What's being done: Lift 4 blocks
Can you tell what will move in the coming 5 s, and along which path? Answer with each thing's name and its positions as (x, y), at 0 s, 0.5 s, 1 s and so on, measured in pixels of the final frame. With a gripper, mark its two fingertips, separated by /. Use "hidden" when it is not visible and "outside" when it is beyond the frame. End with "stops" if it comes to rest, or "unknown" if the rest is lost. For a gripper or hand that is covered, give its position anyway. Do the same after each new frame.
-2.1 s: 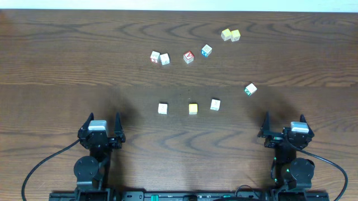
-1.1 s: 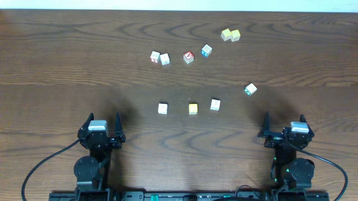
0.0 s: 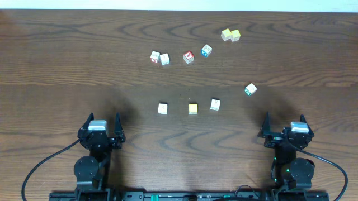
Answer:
robot's left gripper: (94, 114)/(117, 114) (94, 114)/(117, 114) (104, 106)/(127, 111) (101, 96)/(126, 100) (123, 90)/(142, 90) (141, 107)/(162, 106) (141, 104)/(161, 103) (65, 85)/(82, 70) (49, 98)/(63, 80) stops
robot's right gripper: (268, 112)/(300, 115) (268, 112)/(300, 115) (268, 112)/(300, 115) (267, 112)/(300, 115) (267, 112)/(300, 115) (267, 112)/(300, 115) (267, 112)/(300, 115) (267, 112)/(300, 115) (266, 112)/(298, 114) (265, 125)/(308, 115) (271, 102)/(321, 87)

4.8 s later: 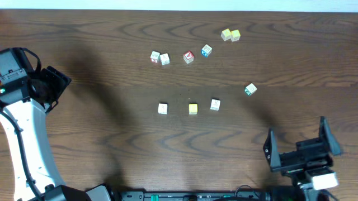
white block with green letter: (251, 89) (251, 89) hidden hidden hidden hidden hidden hidden hidden (244, 98) (244, 98)
robot's right gripper: (271, 127)/(319, 115) (253, 73)/(287, 56) (228, 86)/(248, 76) (240, 90)/(266, 83) (241, 93)/(259, 83) (247, 97)/(261, 89) (242, 93)/(256, 83) (245, 91)/(253, 87) (244, 95)/(251, 94) (239, 97)/(247, 99) (240, 98)/(248, 98)

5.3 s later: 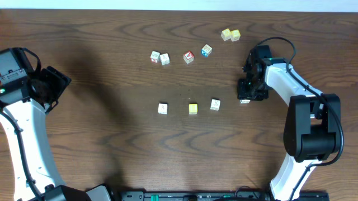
white block: (215, 104) (215, 104) (215, 104) (215, 104) (216, 104) (225, 101) (232, 99) (234, 99) (232, 98) (224, 98) (216, 97)
robot's right gripper: (240, 98)/(249, 98) (241, 90)/(256, 91) (223, 79)/(240, 81) (207, 106)/(222, 109) (213, 104)/(222, 106) (218, 100)/(225, 101) (231, 99)/(238, 100) (230, 98)/(238, 98) (227, 97)/(234, 97) (213, 96)/(220, 97) (209, 95)/(222, 96)

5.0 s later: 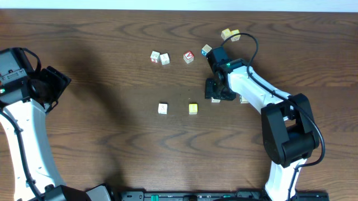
white block with green letter: (244, 98) (244, 98) (244, 98) (245, 98) (246, 98) (243, 99) (235, 98) (229, 98) stops
robot's right gripper: (209, 95)/(222, 96) (215, 79)/(232, 80) (246, 89)/(261, 91) (238, 101)/(251, 101) (240, 99)/(248, 99) (238, 100)/(245, 100) (226, 94)/(232, 95) (224, 98)/(231, 99) stops

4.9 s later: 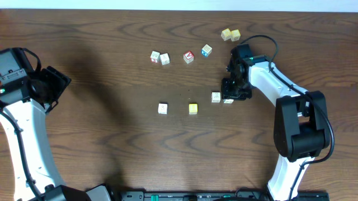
yellow block: (193, 109) (193, 109) (193, 109) (193, 109) (193, 109) (193, 109) (193, 109) hidden (193, 109) (196, 106) (199, 101)
robot's right gripper: (224, 97)/(231, 98) (223, 96)/(231, 97) (222, 97)/(231, 98) (222, 95)/(233, 97) (220, 86)/(232, 87) (191, 96)/(204, 94) (187, 107)/(201, 105) (190, 111)/(202, 110) (189, 109)/(199, 108) stops

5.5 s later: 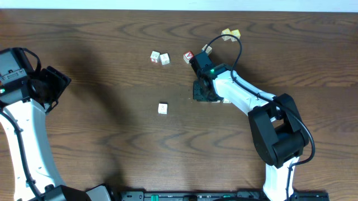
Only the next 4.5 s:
robot's right gripper: (202, 96)/(208, 96) (202, 97)/(208, 97) (201, 97)/(209, 98) (200, 95)/(209, 95) (199, 91)/(208, 91) (173, 93)/(184, 92) (160, 102)/(172, 99) (155, 105)/(168, 101) (158, 109)/(171, 105) (165, 108)/(175, 106)

